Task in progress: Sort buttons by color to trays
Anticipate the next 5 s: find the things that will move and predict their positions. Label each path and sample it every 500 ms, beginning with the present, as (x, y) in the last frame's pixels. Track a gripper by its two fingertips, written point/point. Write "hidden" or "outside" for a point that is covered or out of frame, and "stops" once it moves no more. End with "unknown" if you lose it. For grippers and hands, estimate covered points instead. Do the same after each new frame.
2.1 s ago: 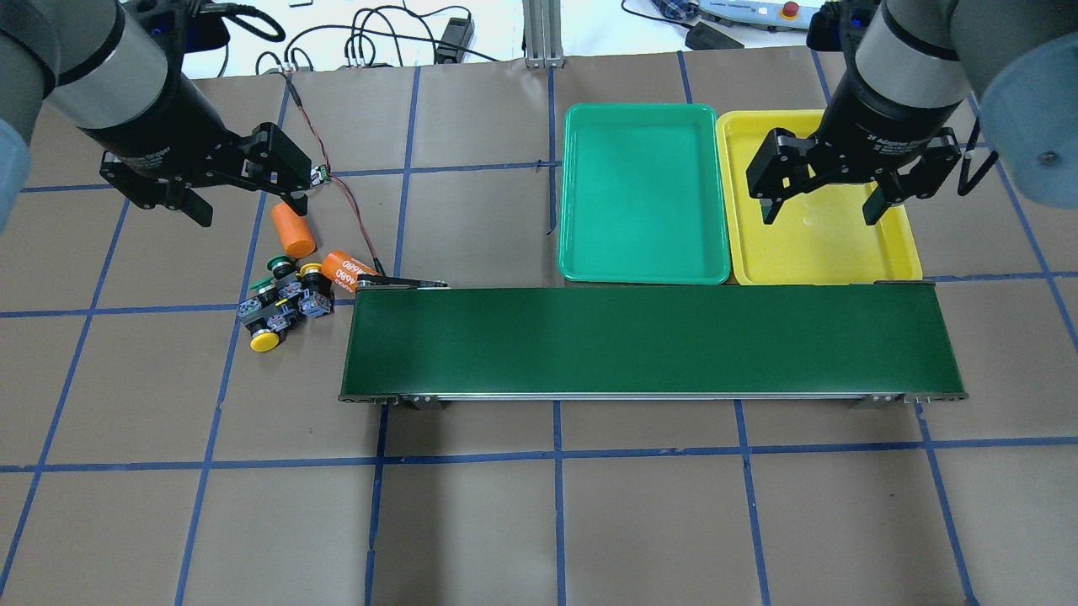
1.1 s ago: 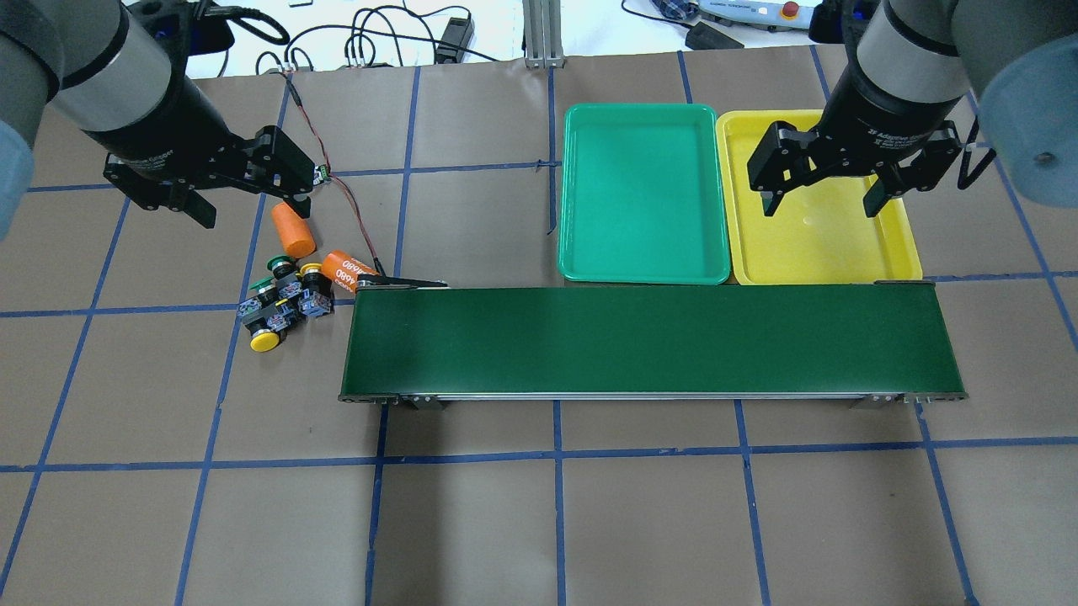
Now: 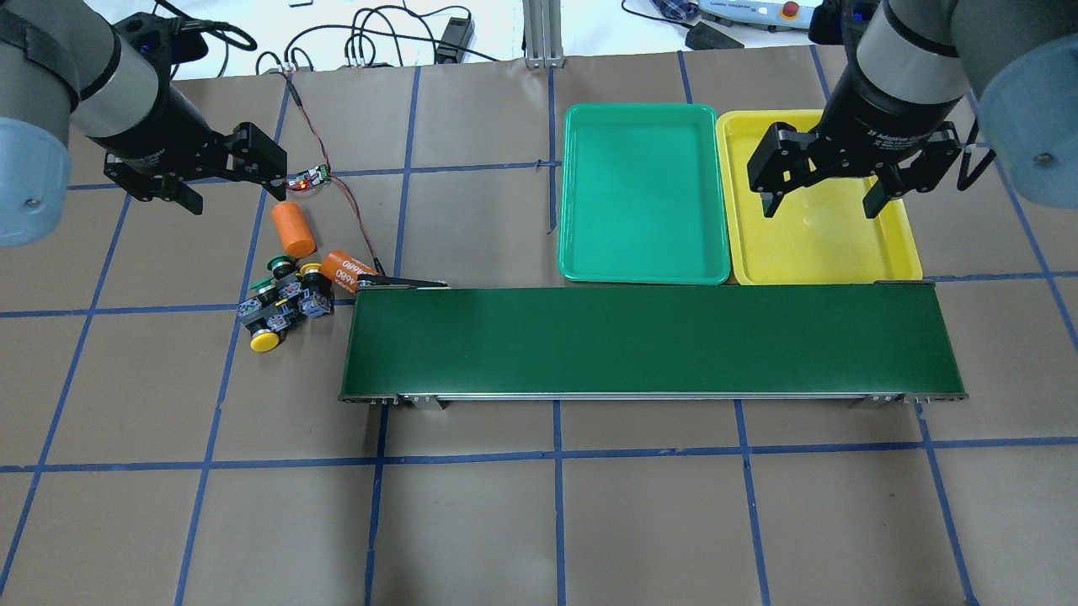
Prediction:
orange cylinder marked 4680: (347, 271) (347, 271) (347, 271) (347, 271) (347, 271) (346, 272) (344, 277) (329, 271) (308, 263) (339, 274) (381, 295)
robot's left gripper: (206, 208)/(282, 195) (229, 231)/(296, 199) (261, 252)/(315, 211) (300, 272)/(342, 230) (326, 281)/(367, 242) (325, 294)/(368, 258) (339, 290)/(362, 272) (318, 278)/(343, 260) (288, 267)/(315, 249) (315, 285)/(340, 262) (368, 311)/(385, 282)

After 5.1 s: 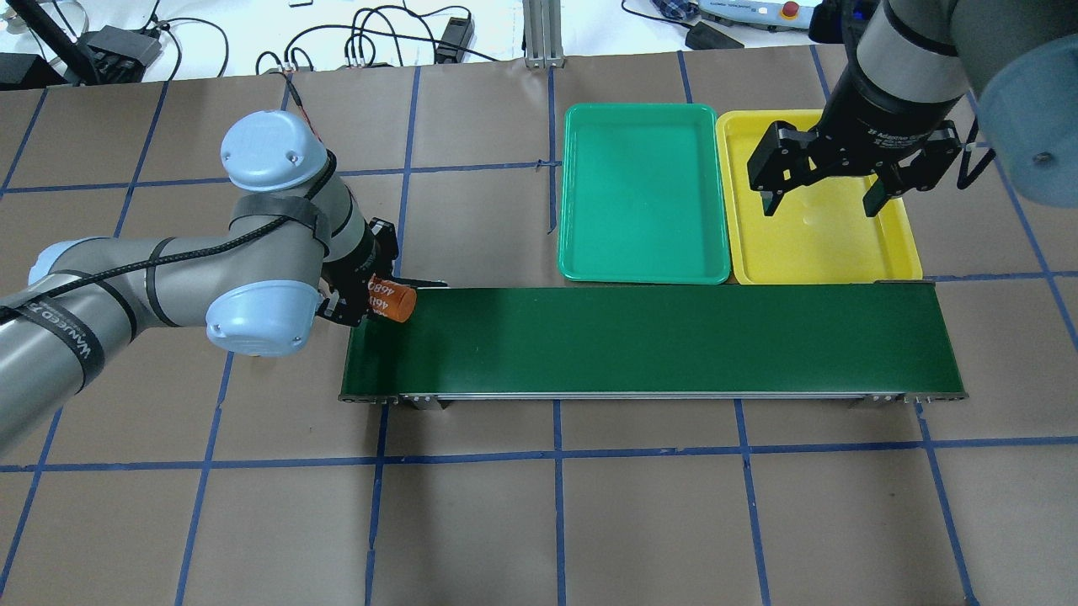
orange cylinder marked 4680: (386, 298) (398, 315) (408, 321) (421, 322) (435, 322) (449, 322) (466, 322) (482, 323) (495, 326) (508, 329) (524, 330)
plain orange cylinder: hidden hidden hidden hidden hidden (293, 229) (293, 229) (293, 229) (294, 226) (294, 222) (309, 210)
robot's left gripper: (372, 315)/(388, 286) (386, 335)/(400, 305) (365, 318)/(402, 265) (258, 234)/(315, 196) (209, 188)/(271, 169) (234, 191)/(292, 183) (265, 195)/(318, 193) (257, 212)/(309, 197) (268, 246)/(317, 224) (288, 239)/(314, 227) (301, 218)/(326, 199)

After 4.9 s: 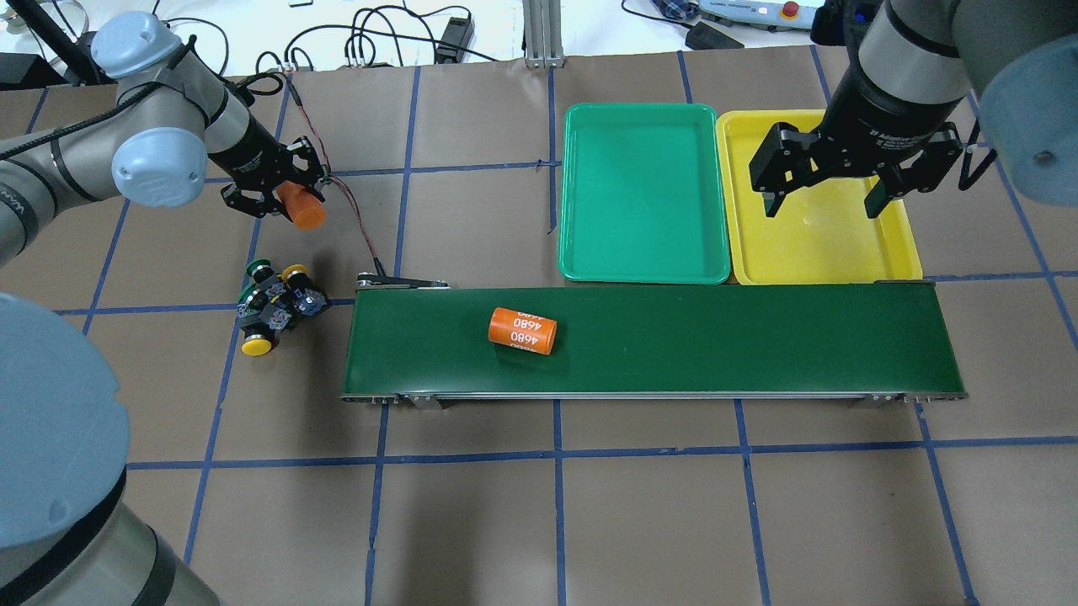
orange cylinder marked 4680: (522, 330) (538, 329) (553, 328) (567, 328) (583, 328) (600, 328) (616, 328) (632, 328) (646, 328) (663, 328) (681, 328)
plain orange cylinder: (300, 204) (366, 244) (405, 280) (428, 314) (444, 323) (459, 324) (473, 325) (487, 327) (501, 327) (518, 327) (536, 327)
robot's left gripper: (295, 219)/(320, 202) (362, 256)/(385, 233) (417, 314)/(434, 286) (428, 344)/(444, 315) (399, 349)/(430, 297) (351, 306)/(397, 259) (247, 275)/(307, 236) (154, 262)/(215, 223) (154, 276)/(209, 233) (184, 295)/(234, 254) (217, 321)/(267, 281)

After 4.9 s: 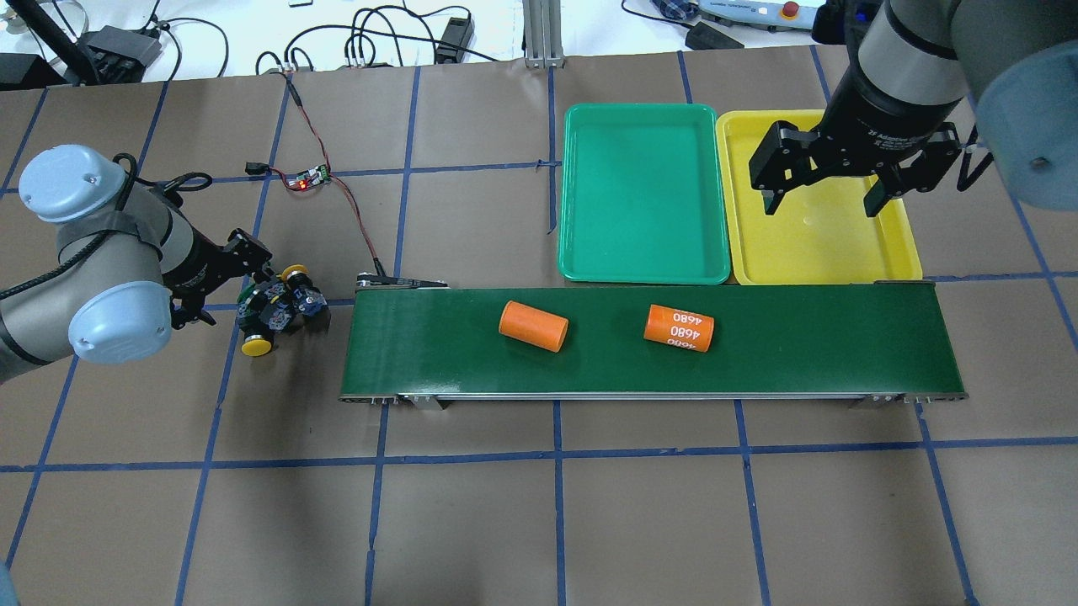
orange cylinder marked 4680: (679, 328) (693, 328) (707, 328) (726, 328) (746, 327) (763, 327) (781, 327) (796, 327) (810, 327) (823, 327) (846, 326)
plain orange cylinder: (534, 327) (547, 327) (561, 327) (579, 327) (598, 327) (614, 327) (632, 327) (647, 327) (660, 327) (673, 327) (696, 327)
green push button: (253, 301) (250, 303) (249, 304) (259, 291) (270, 279) (343, 289) (379, 303) (397, 299) (404, 297) (409, 297) (428, 296)
robot's left gripper: (215, 319)/(265, 279) (232, 332)/(279, 293) (248, 338)/(283, 309) (252, 323)/(275, 306) (253, 305)/(278, 290) (334, 300)/(364, 291) (363, 321)/(394, 317) (362, 329)/(412, 323) (330, 301)/(400, 295) (273, 293)/(343, 288) (220, 281)/(290, 281)

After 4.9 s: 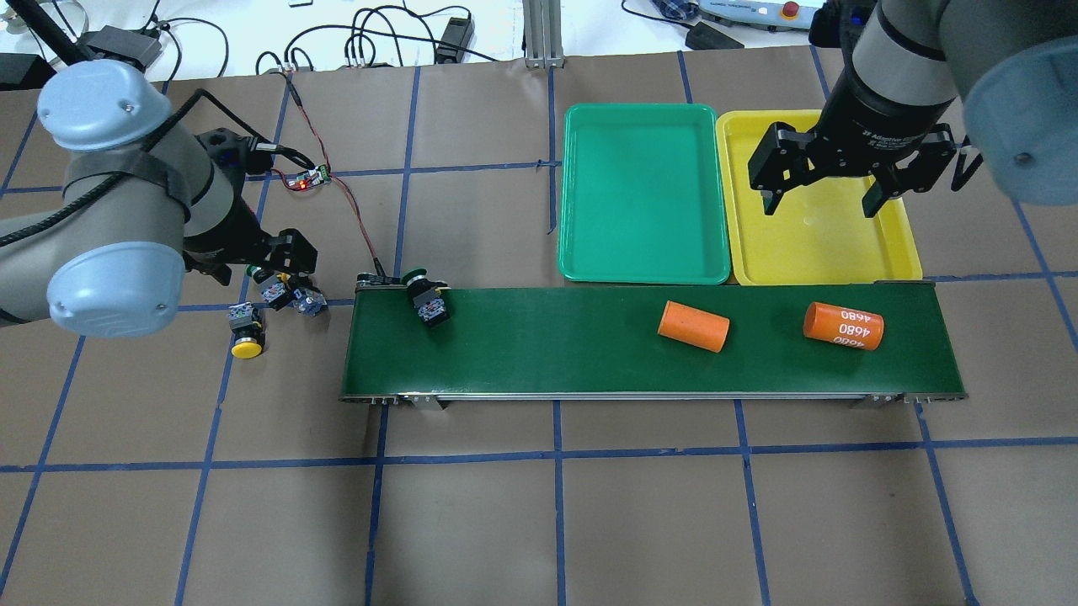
orange cylinder marked 4680: (844, 327) (860, 325) (877, 325) (893, 325) (908, 325) (925, 324) (941, 323) (968, 331) (1022, 391) (1019, 401) (1019, 401)
plain orange cylinder: (694, 327) (710, 327) (726, 327) (741, 327) (757, 326) (773, 326) (790, 325) (805, 325) (823, 325) (838, 325) (849, 325)
green push button: (426, 296) (440, 296) (455, 297) (470, 298) (485, 298) (499, 297) (513, 296) (528, 296) (545, 296) (560, 296) (570, 296)
yellow push button: (246, 332) (246, 332) (246, 332) (241, 333) (259, 330) (311, 319) (363, 308) (399, 321) (400, 340) (415, 335) (426, 335)
robot's left gripper: (233, 280)/(303, 281) (184, 288)/(245, 286) (213, 306)/(268, 307) (209, 326)/(264, 325) (232, 333)/(257, 330) (259, 313)/(285, 309) (357, 302)/(385, 295) (392, 315)/(419, 308) (382, 330)/(418, 322) (311, 264)/(377, 248) (283, 240)/(342, 222)
robot's right gripper: (771, 207)/(861, 210) (771, 208)/(862, 211) (767, 208)/(857, 211) (766, 209)/(857, 212) (764, 212)/(852, 215) (759, 216)/(847, 218) (744, 212)/(825, 214) (733, 209)/(809, 211) (725, 224)/(797, 226) (706, 229)/(778, 232) (678, 235)/(749, 243)

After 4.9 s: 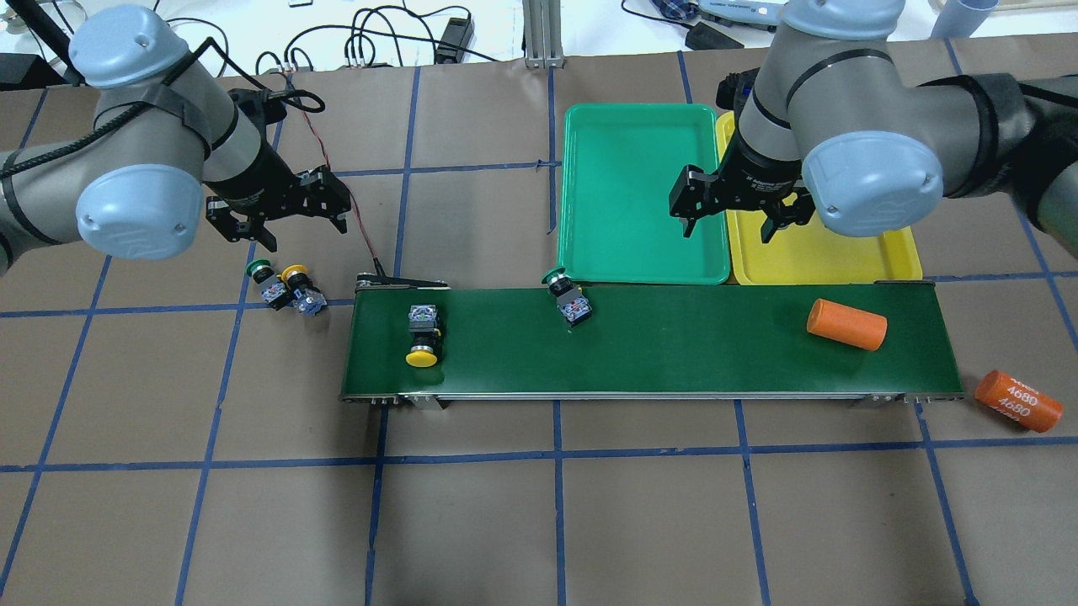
plain orange cylinder: (847, 325) (863, 325) (884, 325) (902, 325) (918, 325) (937, 323) (961, 322) hidden hidden (1031, 369) (1030, 369)
green push button: (568, 296) (581, 296) (603, 295) (621, 295) (642, 294) (656, 281) (668, 209) (660, 203) (654, 208) (653, 210) hidden
yellow push button: (424, 335) (438, 335) (459, 335) (476, 335) (493, 335) (510, 335) (527, 335) (543, 335) (559, 335) (575, 335) (590, 335)
yellow push button: (303, 291) (303, 291) (303, 291) (303, 291) (301, 287) (295, 271) (321, 264) (378, 304) (417, 329) (434, 330) (447, 330)
robot's left gripper: (279, 240)/(339, 222) (289, 264)/(342, 243) (286, 293)/(337, 272) (289, 313)/(334, 293) (302, 302)/(322, 293) (297, 286)/(317, 276) (327, 284)/(347, 273) (394, 322)/(416, 315) (406, 347)/(428, 340) (400, 351)/(434, 340) (376, 336)/(432, 319)
robot's right gripper: (681, 234)/(752, 241) (638, 249)/(708, 258) (589, 276)/(656, 281) (603, 294)/(668, 297) (626, 300)/(674, 302) (641, 286)/(669, 288) (655, 212)/(682, 215) (649, 199)/(674, 203) (639, 205)/(687, 212) (647, 195)/(708, 203) (639, 240)/(705, 252)

